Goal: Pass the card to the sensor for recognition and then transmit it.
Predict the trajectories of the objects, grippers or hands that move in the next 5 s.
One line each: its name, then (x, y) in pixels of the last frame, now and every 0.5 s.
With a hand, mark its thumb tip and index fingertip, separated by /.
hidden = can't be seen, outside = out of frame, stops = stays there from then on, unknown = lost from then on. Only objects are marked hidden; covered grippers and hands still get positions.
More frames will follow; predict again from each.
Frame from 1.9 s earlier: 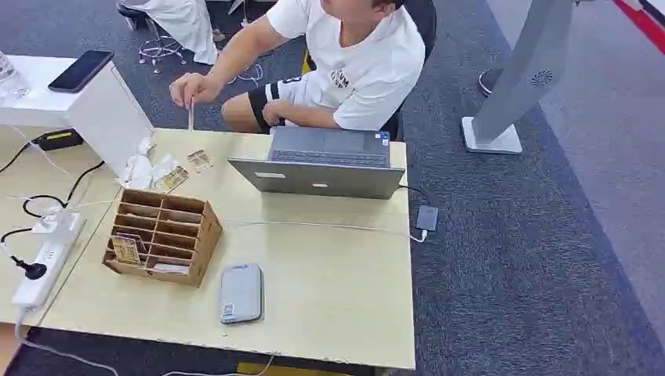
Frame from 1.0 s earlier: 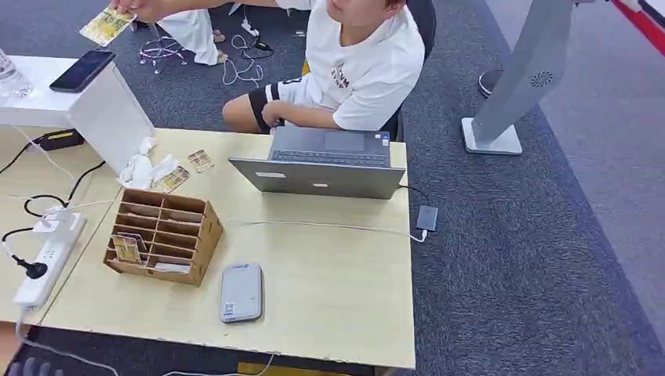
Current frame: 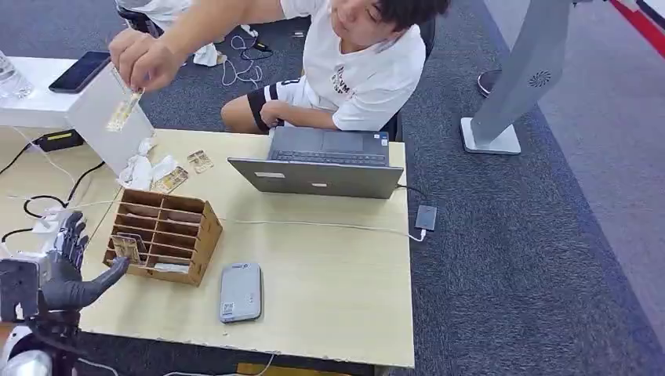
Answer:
yellow printed card: (124, 110) (149, 146) (156, 172) (161, 187) (172, 197) (180, 211) (183, 220) hidden hidden hidden hidden
robot hand: (126, 261)/(81, 216) (146, 224)/(99, 165) (142, 217)/(112, 151) (153, 212)/(142, 158) (172, 211)/(172, 187) (184, 218)/(187, 208) (197, 231)/(201, 220) (216, 244)/(220, 232) (236, 257)/(240, 245) (247, 267)/(252, 255) (247, 275)/(253, 264)
human hand on the left: (144, 87)/(135, 90) (165, 130)/(157, 126) (167, 153)/(158, 151) (170, 172)/(160, 171) (181, 189)/(171, 188) (205, 150)/(197, 150) (228, 106)/(223, 108) (243, 112)/(238, 116) (257, 118)/(252, 123) (266, 122)/(261, 128) (266, 122)/(261, 127)

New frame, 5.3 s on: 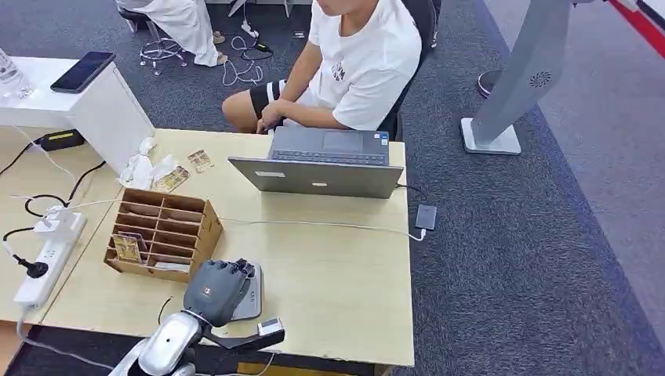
yellow printed card: hidden hidden hidden (192, 119) (191, 113) (201, 124) (168, 148) stops
robot hand: (247, 280)/(253, 270) (251, 264)/(253, 252) (217, 187)/(215, 176) (189, 124)/(183, 112) (188, 118)/(181, 99) (199, 156)/(189, 101) (199, 262)/(196, 208) (173, 279)/(179, 222) (147, 297)/(162, 236) (145, 287)/(157, 226) (155, 282)/(167, 222)
human hand on the left: (267, 122)/(261, 127) (249, 104)/(243, 103) (233, 103)/(214, 91) (215, 103)/(189, 86) (203, 109)/(189, 102) (219, 113)/(203, 115) (215, 126)/(206, 129) (239, 125)/(231, 129) (264, 123)/(256, 129) stops

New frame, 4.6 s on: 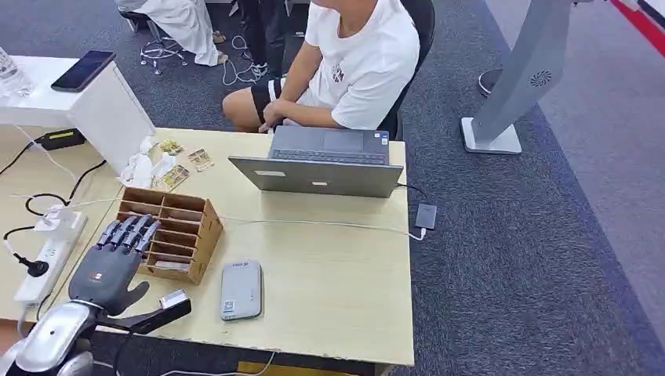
yellow printed card: hidden hidden hidden hidden (135, 247) (154, 247) (165, 237) (155, 179) (150, 132) hidden (144, 244)
robot hand: (146, 285)/(157, 223) (158, 281)/(169, 221) (160, 281)/(170, 226) (162, 281)/(170, 232) (164, 277)/(171, 236) (169, 260)/(173, 238) (166, 242)/(168, 230) (151, 184)/(149, 171) (145, 140)/(140, 126) (148, 187)/(127, 150) outside
human hand on the left: (269, 123)/(261, 129) (268, 123)/(260, 129) (268, 123)/(260, 129) (268, 123)/(260, 129) (267, 123)/(259, 129) (261, 125)/(253, 128) (245, 106)/(237, 112) (181, 97)/(184, 116) (137, 121)/(148, 141) (119, 153)/(114, 159) (133, 237)/(120, 238)
human hand on the right: (270, 116)/(269, 127) (270, 116)/(270, 127) (271, 116)/(271, 126) (271, 116)/(271, 126) (271, 115)/(271, 126) (271, 115)/(270, 125) (271, 115)/(270, 125) (272, 116)/(271, 125) (269, 119)/(268, 129) (258, 123)/(259, 133) (256, 125)/(257, 134)

